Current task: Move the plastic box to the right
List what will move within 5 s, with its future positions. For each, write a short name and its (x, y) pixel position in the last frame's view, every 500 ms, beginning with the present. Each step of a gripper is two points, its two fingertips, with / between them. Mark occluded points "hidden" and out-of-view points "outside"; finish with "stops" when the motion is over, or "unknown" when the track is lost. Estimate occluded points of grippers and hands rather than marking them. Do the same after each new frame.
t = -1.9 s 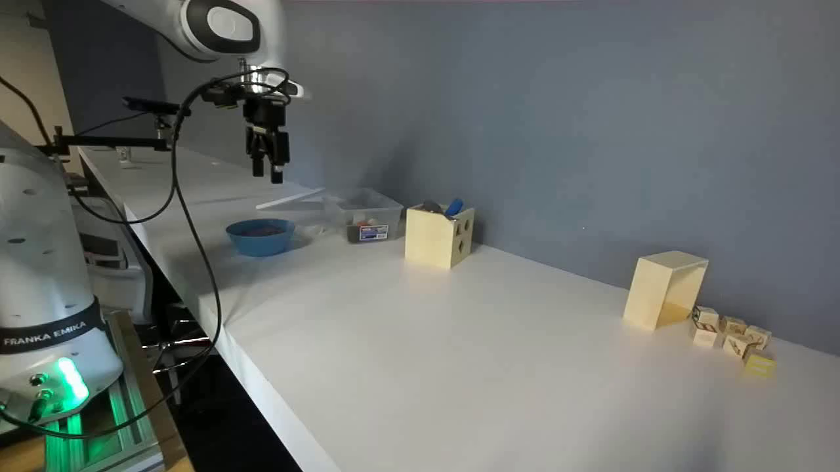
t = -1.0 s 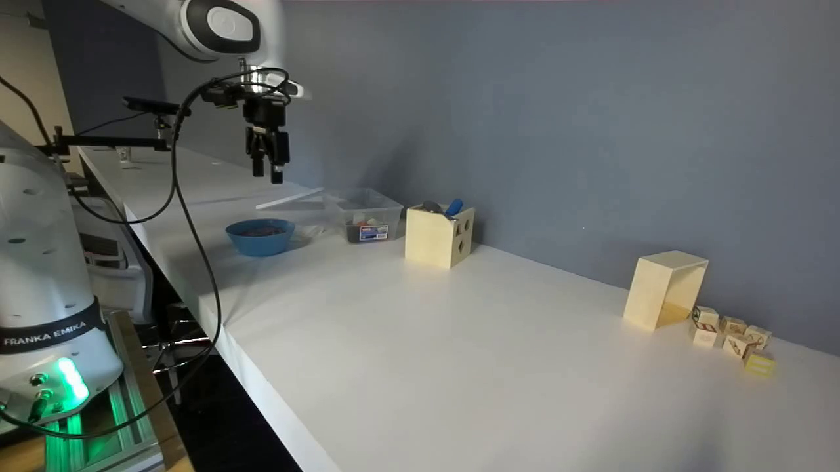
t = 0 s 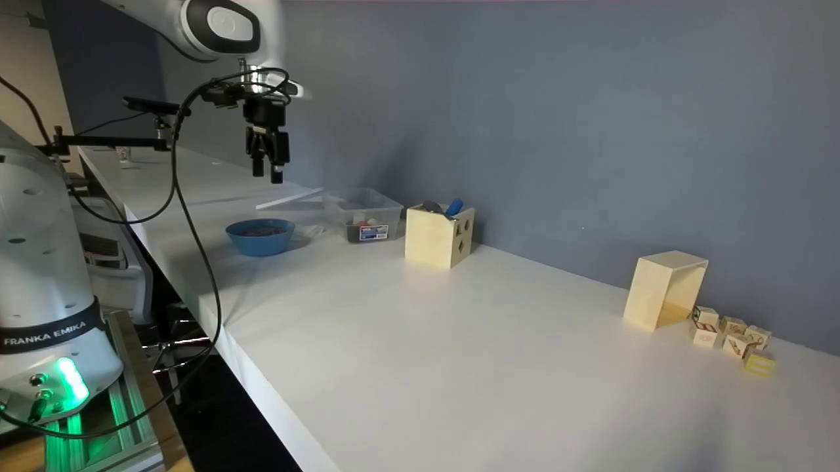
gripper: (278, 182)/(261, 177) (278, 182)/(261, 177) (278, 182)/(261, 177) (278, 182)/(261, 176) (320, 173)/(305, 168) (360, 179)/(346, 173) (367, 183)/(354, 176) (374, 198)/(363, 190) (376, 217)/(366, 209) (373, 221)/(368, 216) (371, 213)/(370, 212)

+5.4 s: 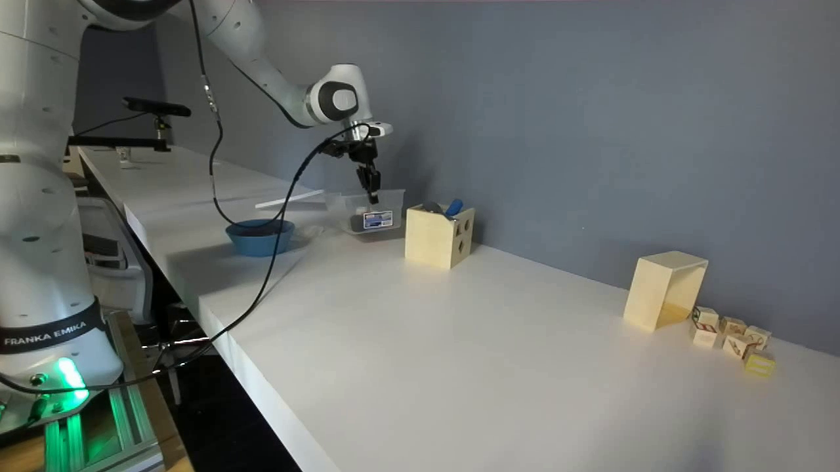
clear plastic box: (365, 211) (355, 208) (344, 208) (335, 216) (334, 227) (340, 237) (348, 248) (357, 261) stops
gripper: (375, 203)/(374, 202) (358, 192)/(357, 192) (343, 195)/(343, 195) (328, 200)/(329, 201) (328, 210)/(329, 210) (343, 209)/(342, 210) (376, 238)/(373, 238) (392, 255)/(385, 255) (390, 202)/(377, 213) (367, 185)/(360, 199) (367, 186)/(360, 199)

